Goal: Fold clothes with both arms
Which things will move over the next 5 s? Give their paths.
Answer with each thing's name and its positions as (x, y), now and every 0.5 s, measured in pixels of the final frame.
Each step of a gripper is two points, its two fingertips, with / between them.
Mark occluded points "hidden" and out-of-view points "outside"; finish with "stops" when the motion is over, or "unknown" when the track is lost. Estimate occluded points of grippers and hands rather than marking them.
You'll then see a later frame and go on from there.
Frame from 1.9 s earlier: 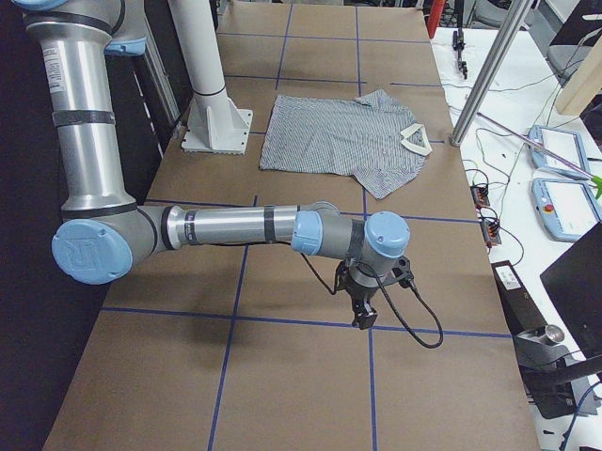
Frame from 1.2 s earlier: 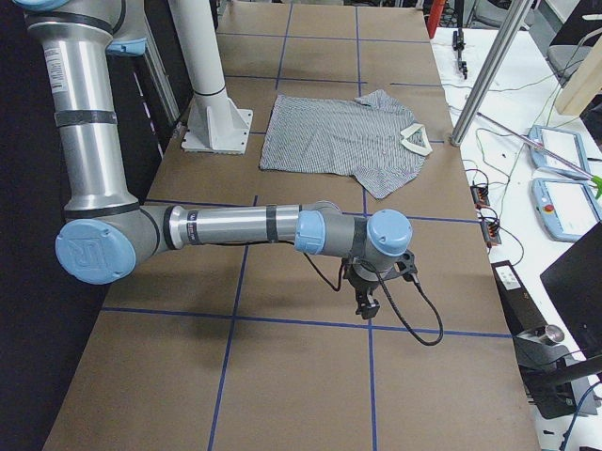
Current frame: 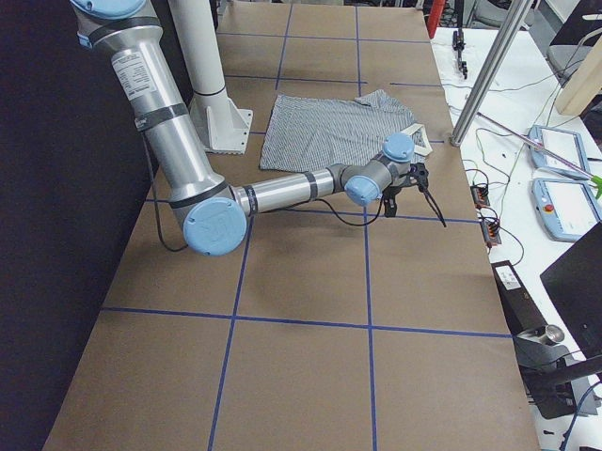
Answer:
robot's right gripper: (384, 191)/(388, 214) (397, 173)/(396, 193) (385, 175)/(383, 193) (382, 181)/(380, 196) (385, 189)/(383, 203) (383, 197)/(382, 204) (384, 195)/(384, 195) (384, 184)/(384, 184) (382, 159)/(382, 159) (387, 148)/(387, 148) (386, 144)/(385, 149)

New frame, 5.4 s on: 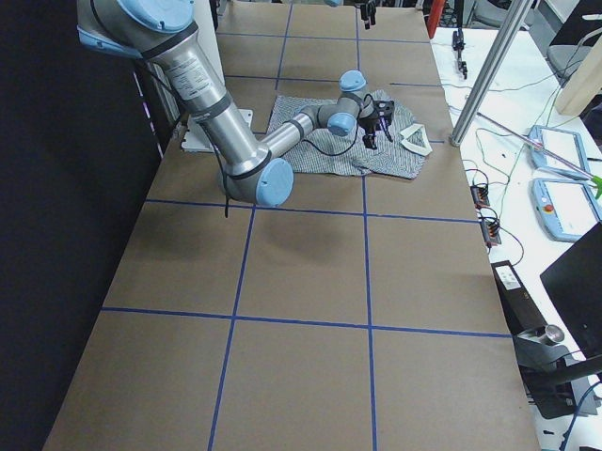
robot's left gripper: (372, 25)/(367, 28) (385, 69)/(382, 76) (385, 85)/(384, 93) (383, 87)/(383, 95) (382, 90)/(381, 98) (386, 93)/(386, 94) (389, 95)/(389, 96) (381, 108)/(381, 108) (381, 114)/(381, 115) (376, 101)/(376, 106) (360, 86)/(359, 90)
robot's right gripper: (380, 133)/(376, 149) (370, 135)/(366, 156) (369, 139)/(364, 160) (368, 139)/(364, 160) (368, 139)/(364, 160) (368, 140)/(364, 160) (369, 142)/(364, 163) (369, 143)/(364, 163) (369, 144)/(364, 165) (362, 135)/(356, 155) (312, 132)/(303, 149)

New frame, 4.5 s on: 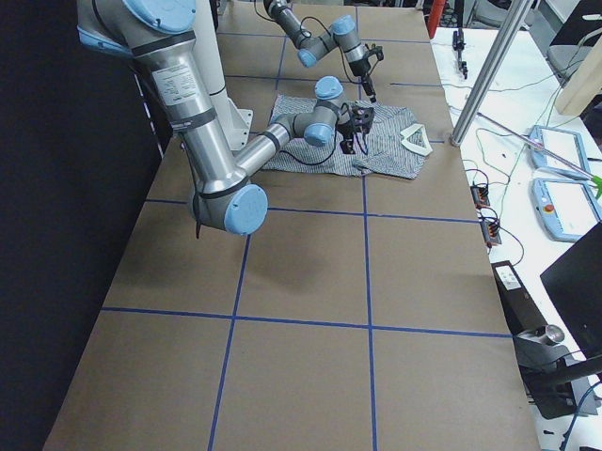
robot's left gripper: (375, 99)/(375, 104) (360, 86)/(359, 90) (358, 85)/(357, 89) (357, 84)/(357, 89) (357, 85)/(357, 89) (357, 84)/(357, 89) (357, 85)/(357, 89) (357, 85)/(357, 89) (357, 85)/(357, 89) (347, 84)/(348, 87) (303, 89)/(305, 92)
robot's right gripper: (360, 134)/(354, 154) (309, 133)/(299, 150) (282, 154)/(272, 166) (276, 159)/(267, 169) (273, 161)/(265, 170) (269, 162)/(263, 169) (267, 162)/(261, 169) (267, 164)/(260, 171) (264, 167)/(264, 168) (264, 160)/(264, 161) (262, 160)/(262, 160)

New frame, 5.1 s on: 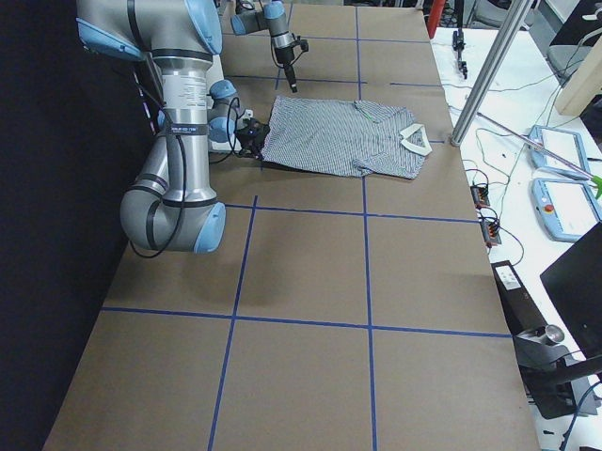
robot's left gripper: (295, 90)/(297, 93) (281, 93)/(283, 99) (279, 94)/(281, 101) (279, 95)/(281, 101) (279, 95)/(280, 101) (278, 96)/(280, 101) (278, 99)/(278, 99) (268, 88)/(268, 88) (253, 78)/(253, 78) (307, 74)/(307, 75) (355, 83)/(355, 84)
robot's right gripper: (262, 160)/(262, 160) (261, 161)/(261, 161) (260, 162)/(260, 162) (260, 161)/(260, 162) (260, 161)/(260, 161) (260, 161)/(260, 161) (260, 161)/(260, 161) (255, 160)/(255, 161) (252, 151)/(252, 151) (300, 135)/(299, 136) (353, 150)/(353, 150)

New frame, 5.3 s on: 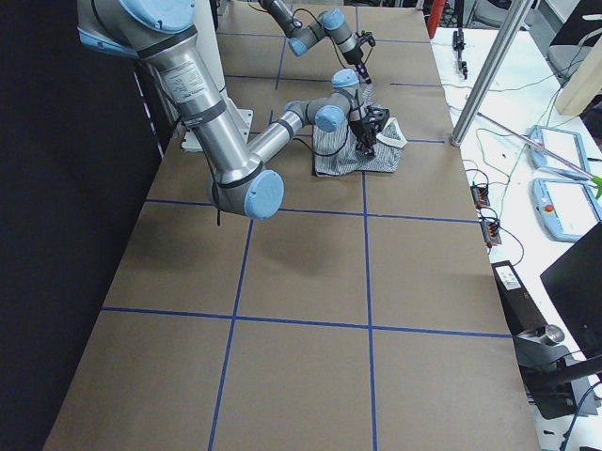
robot's left gripper: (370, 84)/(370, 84) (377, 89)/(377, 89) (378, 93)/(379, 93) (378, 93)/(379, 95) (379, 91)/(380, 93) stops
robot's right gripper: (372, 155)/(372, 155) (389, 162)/(389, 162) (393, 165)/(393, 165) (395, 164)/(392, 171) (392, 157)/(387, 167) (359, 156)/(352, 171) (342, 162)/(334, 176) (335, 166)/(328, 178) (328, 165)/(321, 175) stops

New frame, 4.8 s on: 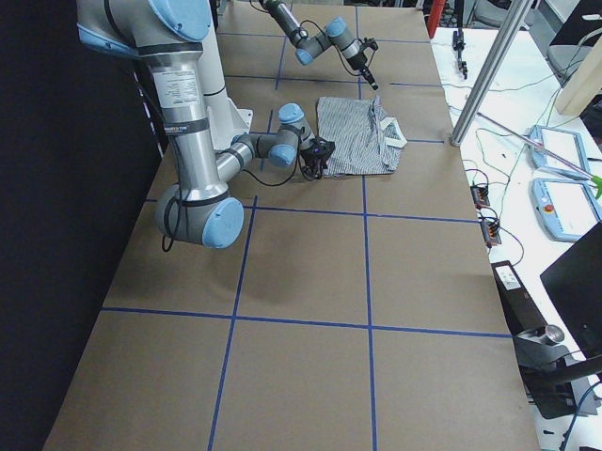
striped polo shirt: (359, 137) (359, 137) (359, 137) (350, 141) (334, 148) (317, 152) (301, 157) (293, 159) stops
robot's left gripper: (375, 89)/(377, 91) (375, 89)/(377, 91) (375, 89)/(377, 91) (375, 89)/(377, 91) (376, 89)/(377, 90) (367, 88)/(368, 89) (326, 96)/(329, 96) (301, 104)/(305, 107) (291, 109)/(296, 114) (303, 108)/(307, 112) (304, 108)/(308, 112)
robot's right gripper: (326, 169)/(320, 178) (326, 171)/(321, 178) (325, 171)/(324, 172) (320, 171)/(320, 171) (271, 159)/(270, 159) (232, 153)/(229, 157) (268, 136)/(257, 154) (292, 135)/(282, 157) (297, 138)/(288, 159) stops

